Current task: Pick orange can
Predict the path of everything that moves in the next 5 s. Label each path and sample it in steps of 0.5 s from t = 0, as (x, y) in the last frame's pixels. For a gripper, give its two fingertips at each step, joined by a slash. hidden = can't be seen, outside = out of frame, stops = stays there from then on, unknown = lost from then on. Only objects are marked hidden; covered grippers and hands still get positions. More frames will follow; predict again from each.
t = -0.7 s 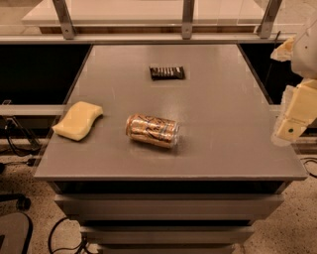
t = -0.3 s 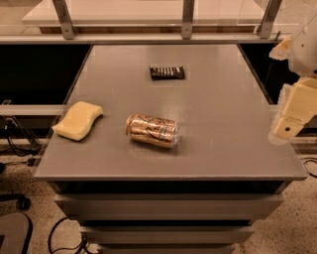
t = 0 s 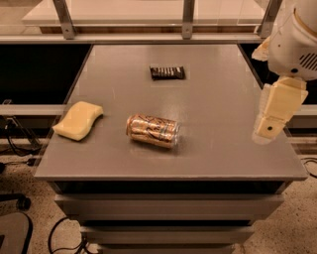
orange can: (153, 131) (153, 131) (153, 131) (153, 131) (153, 131) (153, 131) (153, 131) (152, 131) (151, 130) (151, 119) (149, 103)
robot gripper: (261, 140)/(254, 57) (231, 141)/(221, 62) (204, 146)/(196, 71) (183, 154)/(178, 81) (170, 159)/(167, 91) (163, 161)/(161, 96) (157, 161)/(156, 103) (152, 157)/(153, 110) (150, 146)/(152, 118) (150, 134)/(152, 106) (148, 118)/(150, 91)

